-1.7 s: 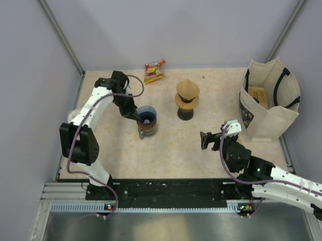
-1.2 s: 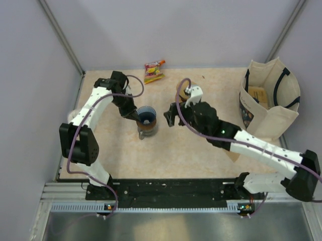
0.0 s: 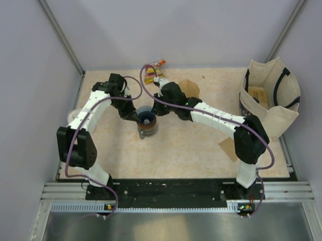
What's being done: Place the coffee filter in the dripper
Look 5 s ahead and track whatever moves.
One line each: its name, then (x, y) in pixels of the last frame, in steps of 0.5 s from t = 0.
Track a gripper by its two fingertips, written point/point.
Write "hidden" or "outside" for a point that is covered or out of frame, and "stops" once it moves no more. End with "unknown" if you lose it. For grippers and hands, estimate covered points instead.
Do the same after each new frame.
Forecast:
robot's left gripper: (139, 121)/(139, 121) (138, 121)/(138, 120) (138, 120)/(138, 120) (138, 120)/(138, 120) (136, 119)/(138, 118) (130, 120)/(141, 115) (121, 107)/(137, 100) (113, 112)/(129, 108) (123, 112)/(136, 111) stops
robot's right gripper: (152, 112)/(152, 111) (151, 111)/(151, 111) (151, 111)/(151, 111) (151, 111)/(151, 111) (151, 111)/(151, 110) (148, 114)/(153, 112) (143, 104)/(158, 99) (185, 92)/(204, 89) (225, 138)/(241, 147) (229, 147)/(241, 157) (233, 148)/(239, 153)

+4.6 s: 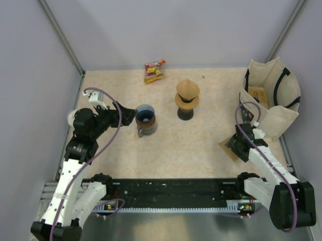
brown paper coffee filter: (231, 149) (228, 145) (225, 140) (223, 138) (222, 138) (206, 142) (190, 154) (190, 156) (190, 156) (189, 155) (189, 154)
robot's left gripper: (123, 111)/(136, 110) (121, 112)/(135, 110) (121, 112)/(135, 110) (127, 114)/(140, 113) (128, 114)/(141, 113) (138, 119)/(150, 119) (157, 144)/(170, 146) (172, 155)/(176, 156) (174, 158)/(176, 158) (177, 158)/(177, 158) (178, 158)/(179, 158)
robot's right gripper: (230, 147)/(241, 156) (234, 148)/(237, 151) (233, 145)/(234, 145) (229, 147)/(230, 147) (229, 138)/(229, 138) (212, 141)/(212, 141) (194, 155)/(194, 155) (199, 149)/(206, 151) (192, 156)/(200, 157) (190, 152)/(196, 154) (189, 153)/(194, 154)

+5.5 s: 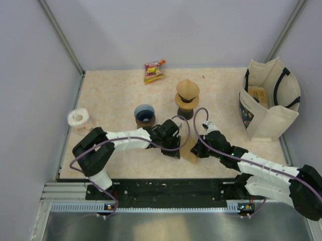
brown paper coffee filter: (189, 150) (182, 151) (175, 153) (172, 154) (172, 154) (173, 154) (174, 153) (173, 148) (173, 142) (174, 138) (170, 135)
robot's left gripper: (176, 157)/(180, 158) (152, 131)/(168, 132) (156, 136)/(171, 138) (165, 141)/(177, 145) (166, 143)/(178, 147) (166, 143)/(177, 147) (165, 151)/(174, 155) (169, 145)/(169, 145) (168, 138)/(168, 138) (168, 133)/(168, 133) (169, 132)/(169, 132)
robot's right gripper: (191, 150)/(192, 150) (187, 147)/(187, 147) (178, 150)/(178, 150) (179, 152)/(179, 152) (178, 152)/(178, 152) (179, 152)/(179, 152) (178, 151)/(178, 150) (179, 154)/(178, 154) (179, 154)/(179, 153) (178, 150)/(178, 150) (178, 143)/(175, 134)

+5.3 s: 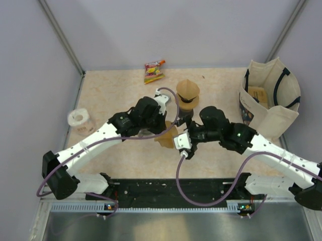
brown paper coffee filter: (167, 135) (163, 123) (145, 109) (146, 108) (146, 110) stops
robot's left gripper: (166, 128)/(166, 128) (156, 115)/(156, 115) (134, 104)/(134, 104) (137, 106)/(137, 106) (135, 109)/(139, 108) (129, 104)/(144, 102) (143, 102)/(146, 101) (145, 109)/(145, 109) (145, 115)/(145, 115) stops
robot's right gripper: (177, 145)/(171, 124) (180, 121)/(195, 104) (189, 116)/(208, 107) (191, 117)/(210, 108) (192, 117)/(212, 108) (193, 117)/(212, 108) (193, 117)/(213, 108) stops

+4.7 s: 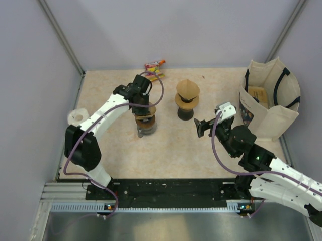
robot's left gripper: (145, 116)/(145, 116) (145, 118)/(145, 118) (146, 119)/(146, 119) (146, 119)/(147, 119) (147, 121)/(147, 121) (146, 122)/(147, 122) (146, 123)/(147, 123) (146, 123)/(147, 123) (145, 122)/(149, 122) stops

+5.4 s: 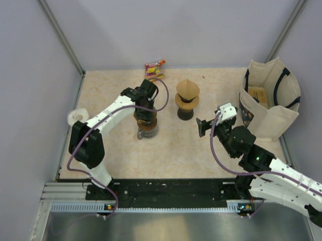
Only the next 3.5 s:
robot's left gripper: (146, 121)/(149, 121) (148, 121)/(148, 121) (148, 120)/(148, 120) (147, 117)/(148, 117) (136, 101)/(137, 101) (95, 110)/(113, 98) (95, 112)/(113, 101) (98, 113)/(116, 103)
robot's right gripper: (197, 118)/(217, 110) (197, 118)/(217, 110) (197, 118)/(217, 110) (197, 118)/(217, 110) (197, 118)/(217, 109) (203, 115)/(224, 110) (209, 112)/(230, 110) (209, 111)/(230, 110)

